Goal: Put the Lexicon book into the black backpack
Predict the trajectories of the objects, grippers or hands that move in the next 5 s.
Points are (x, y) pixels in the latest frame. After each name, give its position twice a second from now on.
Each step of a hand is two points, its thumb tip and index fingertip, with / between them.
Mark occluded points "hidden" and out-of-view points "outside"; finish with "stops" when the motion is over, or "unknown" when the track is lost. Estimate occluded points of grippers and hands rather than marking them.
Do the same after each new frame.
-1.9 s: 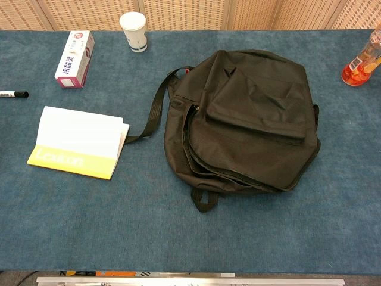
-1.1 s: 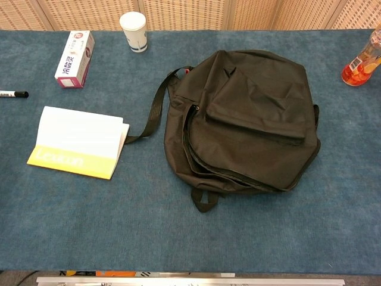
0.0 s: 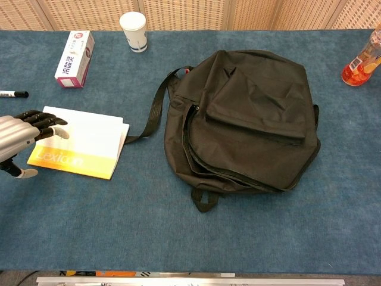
white and yellow Lexicon book: (79, 142) (80, 144) (83, 144) (90, 134) (93, 126) (96, 121) (96, 115) (90, 105) (75, 99) (55, 95) (45, 101)
left robot hand: (37, 172)/(68, 137) (42, 171)/(70, 139) (50, 168)/(75, 138) (61, 155)/(78, 138) (66, 143)/(77, 133) (68, 134)/(75, 128) (69, 124)/(74, 119) (63, 107)/(68, 102) (43, 93)/(48, 87) (15, 88)/(19, 82) (2, 99)/(3, 93)
right robot hand: outside outside outside outside outside outside outside outside outside (369, 130)/(351, 101) (319, 169)/(294, 136)

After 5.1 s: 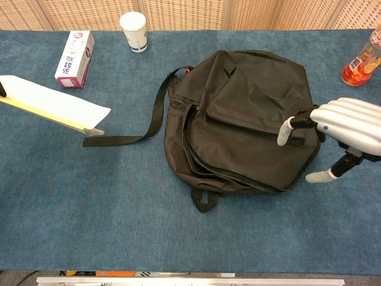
white and yellow Lexicon book: (43, 102) (42, 111) (42, 113) (42, 113) (44, 114) (62, 112) (93, 107) (123, 117) (147, 119) (170, 113) (172, 112)
black backpack: (241, 123) (241, 123) (241, 123) (239, 122) (233, 124) (222, 123) (211, 116) (206, 112) (202, 108) (200, 105) (195, 102)
left robot hand: (0, 101)/(1, 96) (0, 109)/(0, 103) (0, 111)/(0, 105) (0, 110)/(0, 104) (0, 110)/(2, 105) (13, 106)/(18, 100) (45, 94)/(49, 88) (79, 101)/(83, 94) (113, 104)/(117, 97) (142, 99)/(144, 90) (147, 103)/(149, 96)
right robot hand: (307, 178)/(280, 144) (273, 193)/(246, 163) (262, 185)/(237, 156) (256, 147)/(243, 131) (243, 115)/(238, 101) (223, 83)/(225, 68) (203, 63)/(205, 49) (187, 58)/(190, 44) (180, 48)/(184, 34) (178, 40)/(183, 27) (177, 35)/(181, 22)

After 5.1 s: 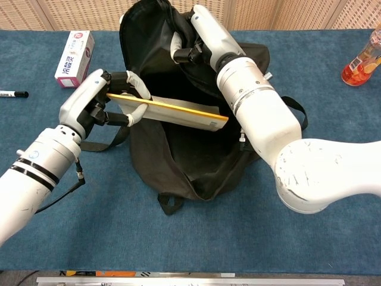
white and yellow Lexicon book: (171, 112) (180, 127) (201, 141) (206, 143) (192, 123) (177, 106) (182, 111) (185, 118) (184, 123) (183, 129) (180, 136)
left robot hand: (146, 105)/(149, 98) (157, 127)/(161, 121) (181, 143)/(186, 138) (190, 133)/(195, 127) (167, 110)/(170, 103) (148, 100)/(149, 93) (156, 117)/(159, 109) (164, 133)/(168, 105) (160, 135)/(161, 80) (140, 134)/(147, 78) (91, 114)/(92, 57)
right robot hand: (176, 34)/(181, 21) (174, 33)/(180, 20) (172, 36)/(177, 23) (162, 40)/(168, 27) (168, 34)/(175, 21) (171, 33)/(179, 20) (171, 34)/(179, 21) (172, 34)/(179, 21) (177, 30)/(184, 18) (186, 24)/(193, 11) (189, 37)/(195, 20)

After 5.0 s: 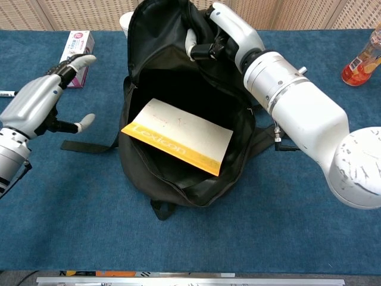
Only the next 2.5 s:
white and yellow Lexicon book: (180, 135) (175, 139) stops
black backpack: (188, 103) (192, 126) stops
left robot hand: (93, 116)/(95, 58) (61, 99)/(54, 39) (44, 89)/(34, 28) (23, 86)/(11, 25) (5, 88)/(0, 27) outside
right robot hand: (190, 30)/(197, 16) (179, 104)/(178, 55) (201, 112)/(190, 39) (266, 97)/(254, 21) (339, 86)/(329, 24) outside

